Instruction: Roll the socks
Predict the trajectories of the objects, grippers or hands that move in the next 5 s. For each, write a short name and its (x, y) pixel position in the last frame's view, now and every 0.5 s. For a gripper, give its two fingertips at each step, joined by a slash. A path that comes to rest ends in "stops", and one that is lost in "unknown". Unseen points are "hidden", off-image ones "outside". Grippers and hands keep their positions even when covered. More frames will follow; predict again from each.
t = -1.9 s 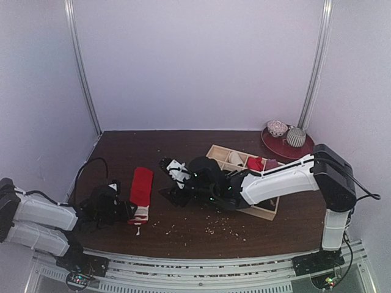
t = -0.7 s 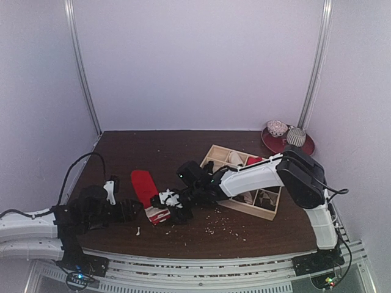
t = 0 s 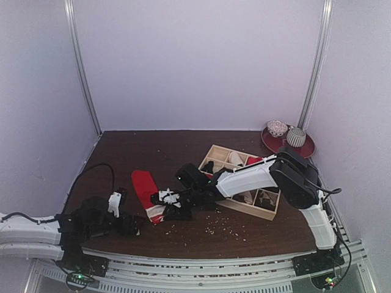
red sock with white trim: (148, 196) (158, 202) (163, 205) (165, 206) (164, 205) (163, 205) (160, 205) (165, 202) (169, 202) (171, 203) (172, 204)
left gripper: (141, 231)/(146, 219) (151, 240)/(158, 230) (160, 244)/(167, 234) (164, 241)/(170, 233) (164, 235)/(167, 230) (164, 232)/(166, 229) (165, 233)/(167, 230) (152, 231)/(159, 223) (156, 236)/(164, 230) (162, 235)/(168, 230) (168, 233)/(172, 229)
right gripper: (162, 214)/(164, 220) (167, 224)/(170, 228) (170, 229)/(173, 232) (172, 230)/(174, 233) (177, 223)/(179, 232) (176, 221)/(179, 232) (168, 225)/(171, 232) (171, 224)/(173, 227) (169, 225)/(172, 227) (171, 224)/(175, 227) (174, 223)/(178, 227)

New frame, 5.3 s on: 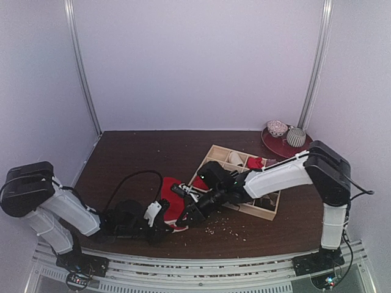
red sock with white trim: (173, 204) (170, 203) (170, 204) (163, 208) (168, 210) (173, 212) (176, 214) (178, 215) (178, 217) (175, 220) (175, 221)
left gripper: (171, 232)/(174, 228) (170, 233)/(173, 230) (168, 235)/(171, 231) (164, 239)/(167, 234) (166, 242)/(171, 237) (167, 246)/(174, 240) (170, 247)/(177, 240) (173, 246)/(180, 240) (175, 246)/(180, 241) (177, 247)/(180, 243) (179, 248)/(181, 244)
right gripper: (176, 223)/(180, 226) (184, 241)/(187, 248) (179, 232)/(184, 239) (173, 231)/(177, 236) (175, 233)/(179, 237) (178, 235)/(181, 238) (180, 236)/(183, 239) (182, 237)/(185, 240) (185, 233)/(189, 239) (189, 224)/(193, 237) (184, 234)/(188, 243)

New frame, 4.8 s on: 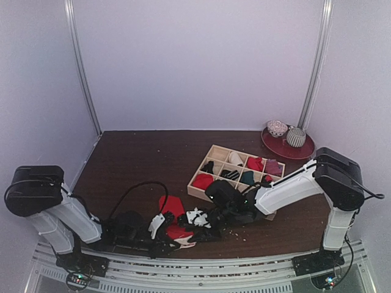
red sock with white trim: (175, 221) (176, 221) (177, 222) (184, 222) (185, 223) (185, 224) (189, 225) stops
left gripper: (178, 248)/(181, 244) (179, 248)/(181, 245) (178, 250)/(180, 246) (164, 247)/(172, 241) (172, 254)/(178, 251) (179, 253)/(184, 249) (185, 250)/(189, 246) (189, 249)/(193, 245) stops
right gripper: (184, 231)/(188, 241) (185, 237)/(188, 245) (184, 243)/(184, 248) (181, 245)/(184, 248) (183, 246)/(186, 249) (184, 247)/(187, 250) (189, 238)/(194, 241) (207, 197)/(227, 213) (211, 212)/(231, 228) (205, 254)/(223, 259) (199, 251)/(211, 258)

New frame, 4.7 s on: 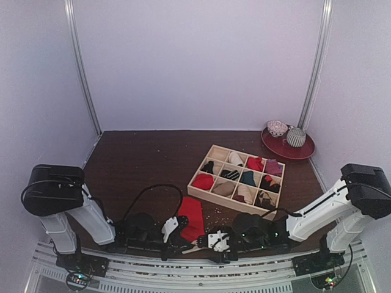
red sock with white trim: (191, 224) (192, 223) (190, 223) (186, 223) (185, 225) (183, 226) (180, 226) stops
left gripper: (191, 248)/(194, 245) (190, 248)/(194, 245) (186, 248)/(191, 244) (173, 249)/(180, 244) (173, 253)/(178, 248) (177, 251)/(182, 247) (179, 250)/(182, 246) (179, 250)/(182, 246) (179, 250)/(182, 246) (176, 248)/(180, 243) (169, 244)/(175, 238)
right gripper: (199, 253)/(214, 261) (198, 250)/(209, 256) (196, 248)/(203, 252) (189, 245)/(192, 248) (187, 246)/(190, 249) (189, 233)/(198, 239) (193, 212)/(213, 224) (206, 230)/(225, 241) (195, 251)/(207, 255) (188, 246)/(194, 250) (185, 242)/(188, 245)

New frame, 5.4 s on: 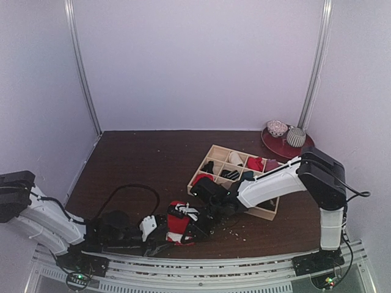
right gripper: (181, 240)/(185, 244) (183, 242)/(186, 245) (186, 242)/(191, 246) (188, 245)/(196, 249) (185, 244)/(192, 248) (181, 241)/(185, 245) (179, 243)/(182, 246) (180, 245)/(184, 249) (190, 227)/(200, 236) (200, 211)/(216, 226) (197, 238)/(209, 247)

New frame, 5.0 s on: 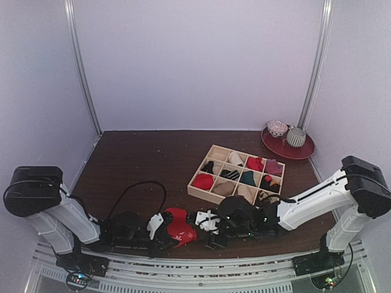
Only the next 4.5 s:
red sock with white trim: (180, 226) (180, 227) (179, 227) (181, 225) (183, 225) (189, 226) (188, 224) (187, 223) (186, 223) (183, 224)
right gripper: (197, 237)/(210, 247) (189, 242)/(198, 248) (186, 240)/(190, 244) (183, 237)/(186, 240) (184, 238)/(187, 241) (194, 237)/(201, 241) (186, 253)/(203, 257) (189, 243)/(199, 251) (188, 237)/(195, 243) (185, 232)/(190, 236)

